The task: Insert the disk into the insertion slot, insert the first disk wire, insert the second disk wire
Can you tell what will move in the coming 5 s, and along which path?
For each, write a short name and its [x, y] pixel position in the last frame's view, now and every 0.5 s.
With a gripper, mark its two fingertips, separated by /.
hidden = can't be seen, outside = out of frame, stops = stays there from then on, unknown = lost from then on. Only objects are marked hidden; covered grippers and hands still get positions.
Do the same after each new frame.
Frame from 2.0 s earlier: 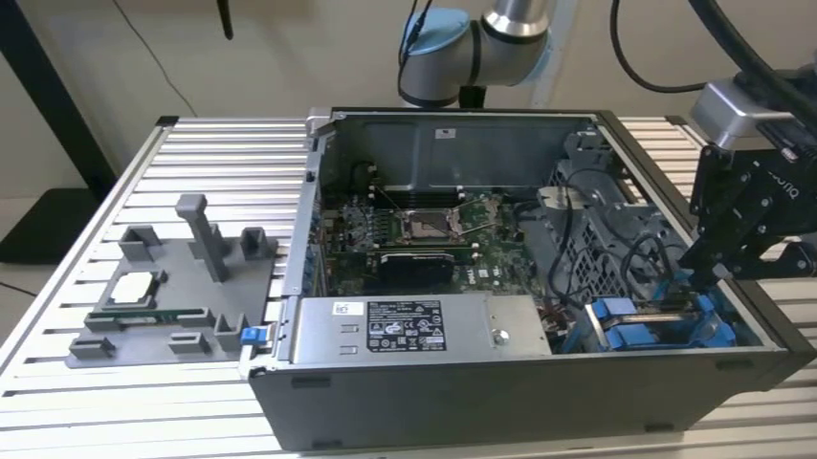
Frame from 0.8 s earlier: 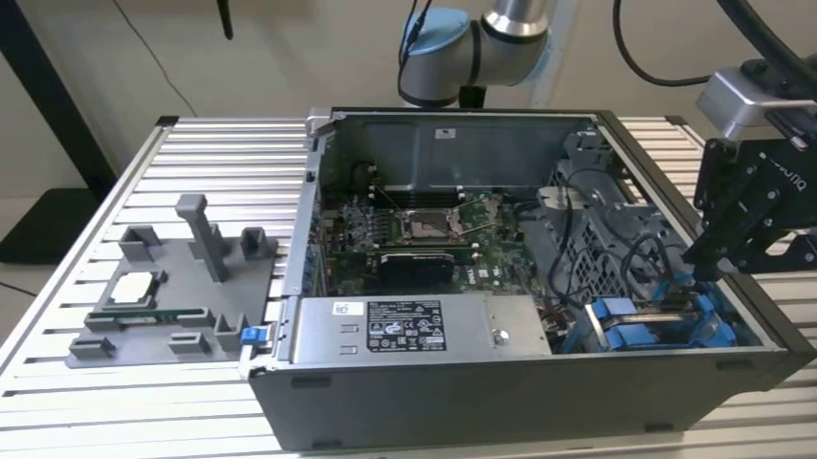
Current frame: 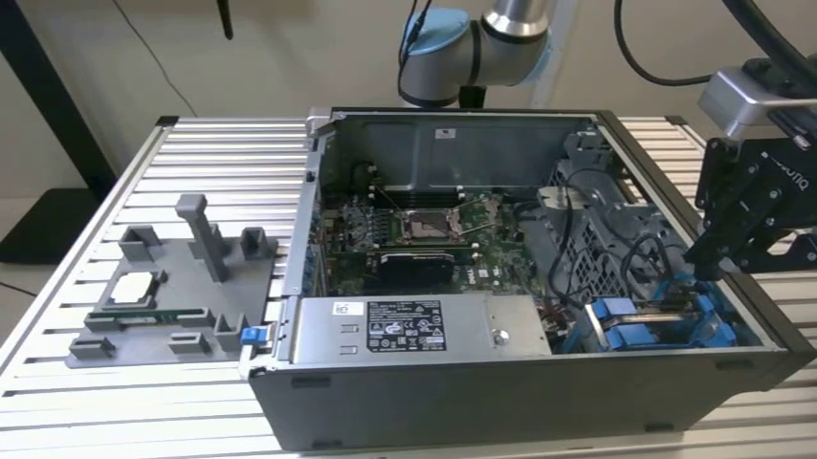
gripper: [684, 222]/[737, 301] [687, 222]/[740, 301] [689, 222]/[742, 301] [692, 221]/[746, 301] [695, 221]/[749, 300] [697, 220]/[751, 299] [698, 219]/[753, 298] [700, 219]/[754, 297] stops

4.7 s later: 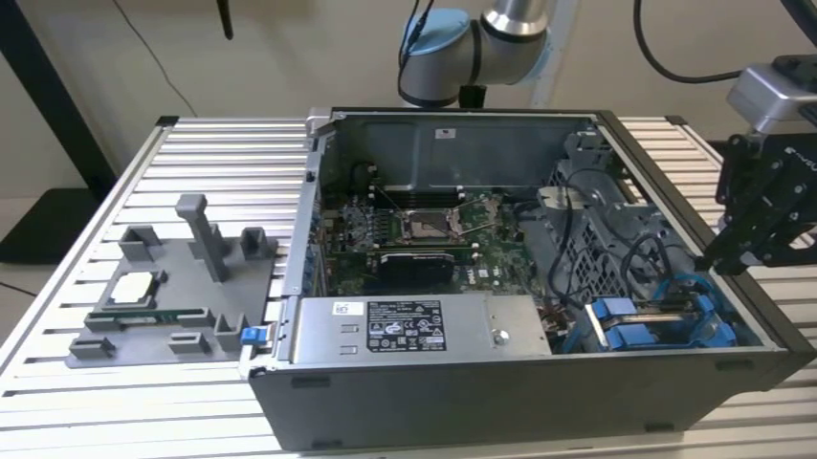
gripper: [704, 218]/[759, 295] [705, 217]/[761, 295] [706, 216]/[761, 293] [699, 208]/[752, 281] [695, 212]/[746, 285] [691, 218]/[741, 291] [704, 261]/[704, 261] [706, 259]/[706, 259] [699, 252]/[699, 252] [689, 245]/[689, 245] [669, 249]/[669, 249]

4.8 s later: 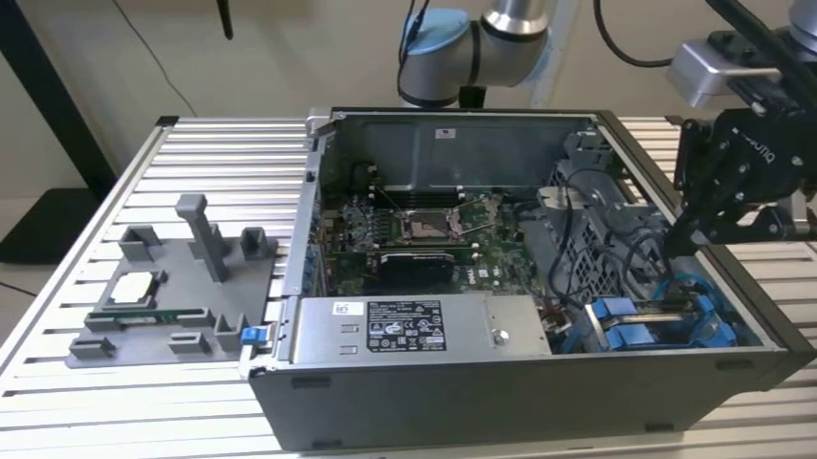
gripper: [677, 247]/[677, 247] [665, 255]/[665, 255] [671, 274]/[671, 274] [673, 282]/[673, 282] [673, 285]/[673, 285] [671, 289]/[671, 289] [675, 288]/[675, 288] [666, 290]/[666, 290] stops

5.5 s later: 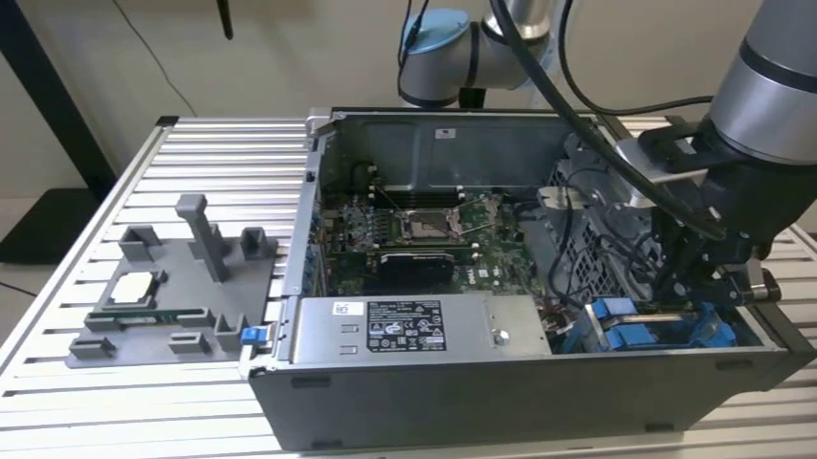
gripper: [665, 292]/[665, 292] [666, 292]/[666, 292] [665, 293]/[665, 293] [665, 293]/[665, 293] [664, 293]/[664, 293] [663, 293]/[663, 293] [661, 295]/[661, 295] [660, 297]/[660, 297] [650, 244]/[697, 322] [661, 227]/[712, 306] [670, 213]/[724, 293]

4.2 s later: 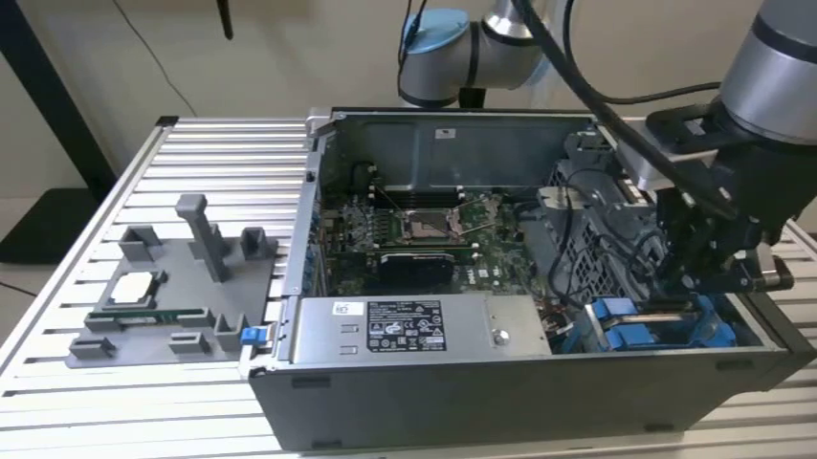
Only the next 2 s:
gripper: [654, 237]/[702, 316] [665, 221]/[717, 300] [671, 210]/[726, 291] [666, 211]/[720, 291] [668, 203]/[723, 283]

